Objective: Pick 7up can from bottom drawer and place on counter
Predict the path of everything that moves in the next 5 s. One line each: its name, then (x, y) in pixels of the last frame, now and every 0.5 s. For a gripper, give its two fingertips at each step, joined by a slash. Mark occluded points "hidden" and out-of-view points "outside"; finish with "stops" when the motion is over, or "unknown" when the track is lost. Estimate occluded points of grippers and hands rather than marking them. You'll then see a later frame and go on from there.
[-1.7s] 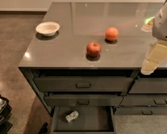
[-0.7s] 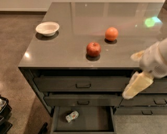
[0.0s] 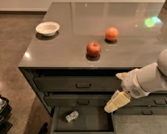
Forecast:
robot gripper: (117, 75)/(107, 110) (115, 82)/(102, 115) (108, 95)/(94, 125) (102, 105)/(87, 132) (103, 103)/(87, 129) (97, 102)/(85, 128) (88, 101)/(81, 128) (87, 104)/(80, 131) (86, 106)/(78, 132) (85, 108)/(75, 133) (83, 110)/(73, 133)

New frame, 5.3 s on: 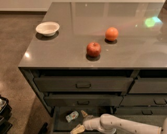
7up can: (72, 116) (72, 116) (72, 116) (72, 116) (72, 116) (72, 116) (63, 121) stops
robot gripper: (81, 111)/(72, 133) (80, 112)/(70, 132) (80, 111)/(69, 131) (78, 110)/(68, 130) (78, 109)/(68, 128) (77, 108)/(68, 128) (74, 108)/(66, 127) (73, 108)/(66, 127) (72, 108)/(65, 128) (68, 109)/(62, 130) (65, 110)/(60, 131)

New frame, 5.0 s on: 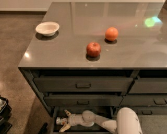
7up can: (63, 121) (63, 120) (62, 121) (63, 121) (63, 121) (72, 119) (84, 119) (93, 121) (97, 122) (93, 121) (81, 120)
robot gripper: (65, 110)/(60, 131) (63, 112)/(60, 130) (61, 116)/(59, 126) (61, 116)/(60, 125) (62, 116)/(61, 125) (72, 114)/(69, 123) (84, 114)/(81, 122) (94, 116)/(90, 125) (98, 116)/(94, 126) (94, 115)/(90, 125) (81, 114)/(78, 125)

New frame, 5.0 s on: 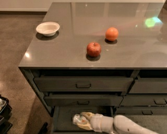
7up can: (81, 120) (69, 113) (65, 110) (64, 103) (59, 90) (53, 73) (46, 56) (50, 58) (59, 54) (62, 47) (62, 42)
robot gripper: (81, 114)/(78, 125) (68, 105)/(64, 119) (63, 102)/(60, 116) (62, 95)/(59, 109) (56, 81)/(54, 96) (47, 63)/(46, 80) (37, 44)/(38, 64) (43, 47)/(43, 66) (52, 45)/(53, 60) (56, 39)/(56, 52) (57, 33)/(58, 46)

